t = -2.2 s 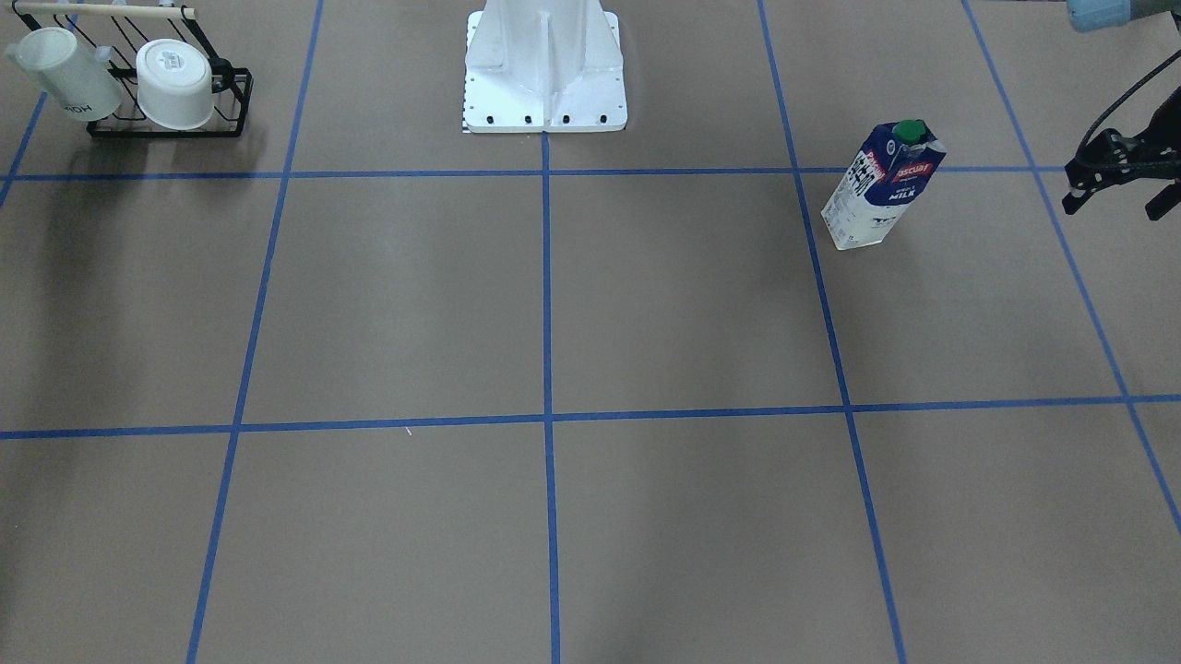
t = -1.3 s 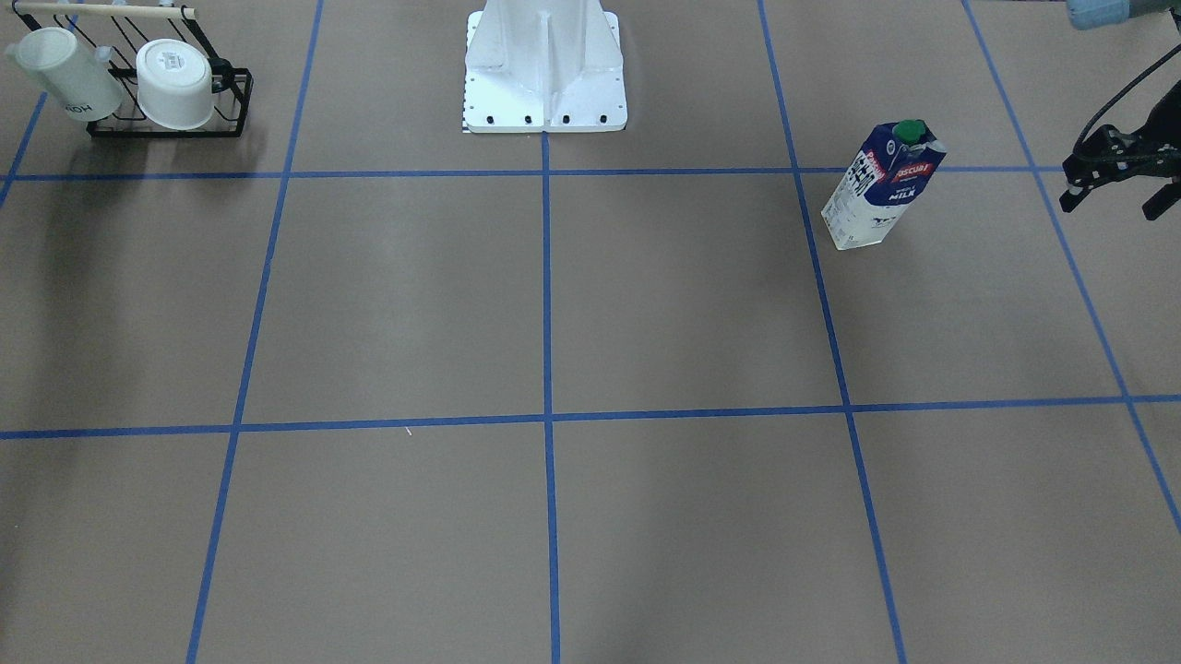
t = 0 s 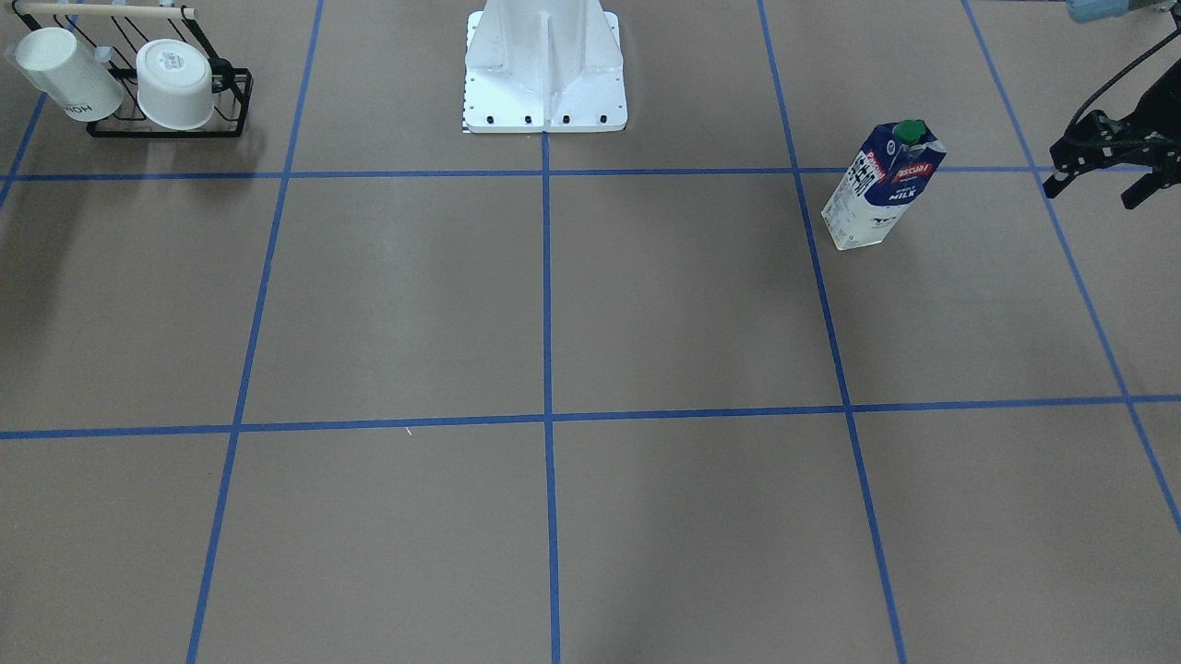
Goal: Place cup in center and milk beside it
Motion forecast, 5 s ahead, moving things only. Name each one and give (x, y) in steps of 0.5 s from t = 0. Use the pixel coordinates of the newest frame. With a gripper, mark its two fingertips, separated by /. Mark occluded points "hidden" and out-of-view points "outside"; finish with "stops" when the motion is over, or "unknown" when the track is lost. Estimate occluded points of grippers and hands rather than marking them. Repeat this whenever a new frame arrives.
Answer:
white cup: hidden hidden hidden hidden hidden hidden hidden (279, 310) (433, 364) (531, 396) (539, 395)
robot's right gripper: outside outside outside outside outside outside outside (137, 293)/(134, 292) (439, 357)/(436, 356) (515, 378)/(513, 376) (534, 374)/(518, 365)

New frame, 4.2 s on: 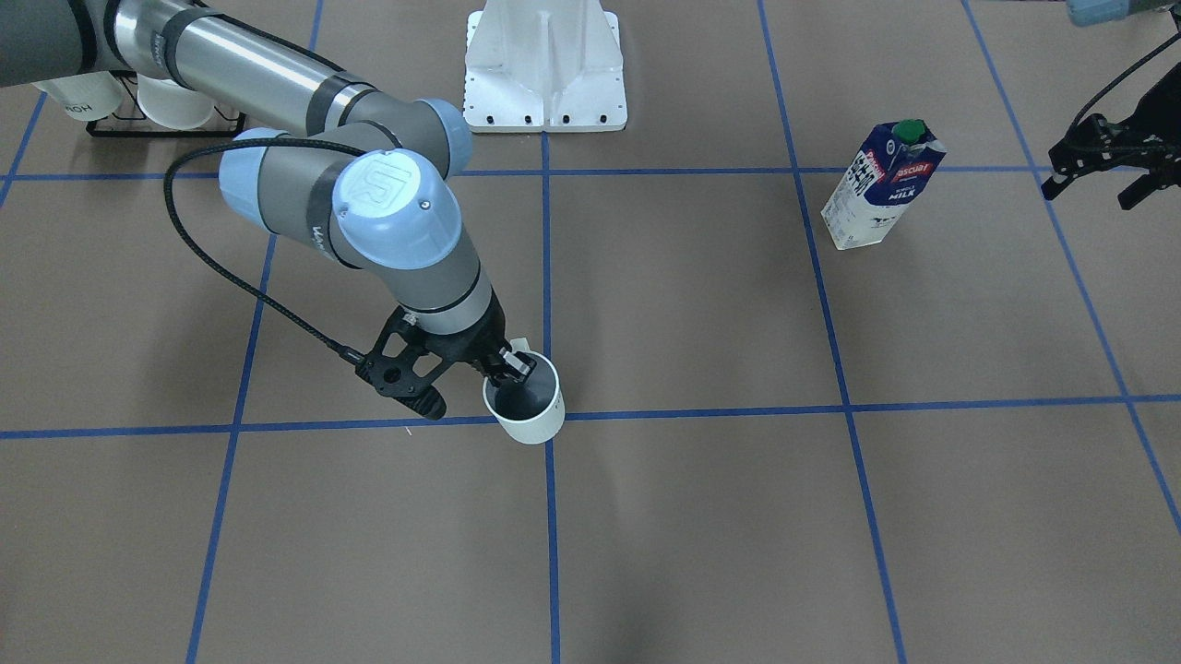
blue and white milk carton: (882, 184) (882, 184) (882, 184) (882, 184) (882, 184) (882, 184) (877, 187) (864, 195) (808, 243) (694, 347) (641, 366)
robot's left gripper: (1120, 204)/(1048, 195) (1113, 206)/(1044, 199) (1047, 195)/(981, 192) (958, 141)/(896, 148) (946, 138)/(885, 148) (926, 151)/(866, 163) (923, 159)/(866, 171) (903, 166)/(870, 173) (858, 211)/(825, 218) (729, 335)/(690, 341) (644, 343)/(606, 345)
robot's right gripper: (492, 377)/(490, 375) (520, 375)/(517, 373) (536, 375)/(504, 357) (424, 368)/(363, 336) (392, 368)/(331, 337) (385, 370)/(326, 338) (377, 366)/(318, 336) (340, 359)/(281, 330) (170, 311)/(109, 293) (59, 264)/outside (52, 260)/outside

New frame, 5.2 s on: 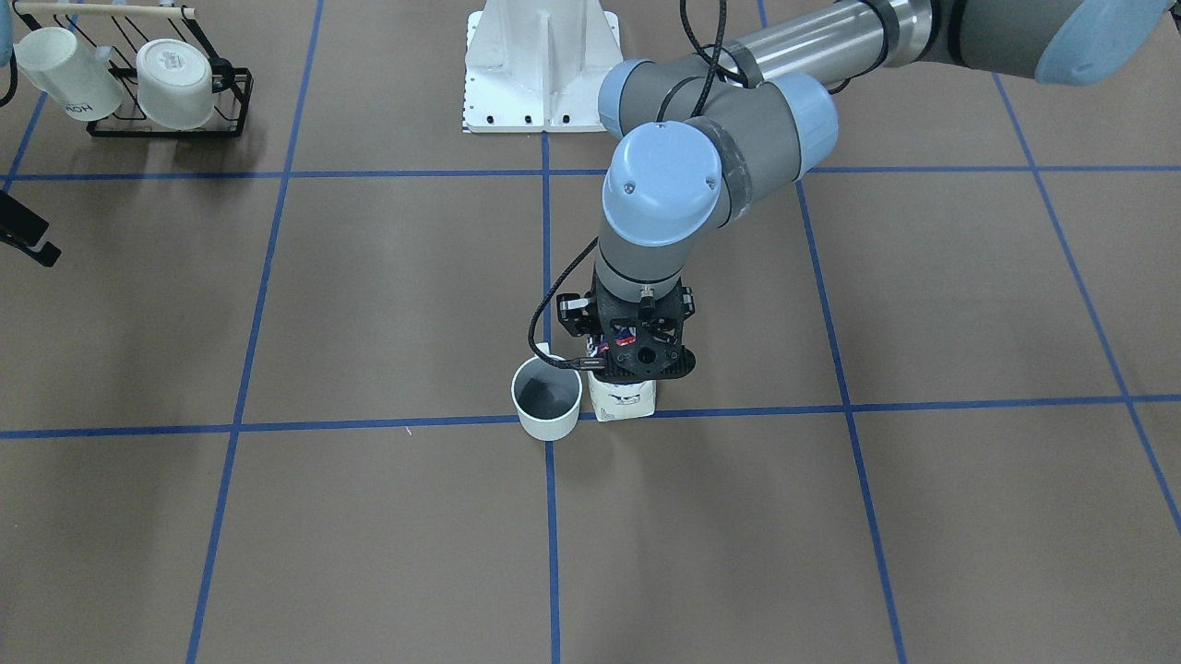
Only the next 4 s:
robot's left gripper: (634, 336)/(597, 338) (633, 321)/(580, 322) (710, 275)/(627, 278) (894, 196)/(811, 190) (1065, 215)/(981, 201) (1071, 238)/(994, 222) (1169, 249)/(1087, 234) outside/(1158, 227) outside/(1153, 213)
robot's right gripper: (52, 260)/outside (53, 260)/outside (49, 261)/outside outside outside outside stops

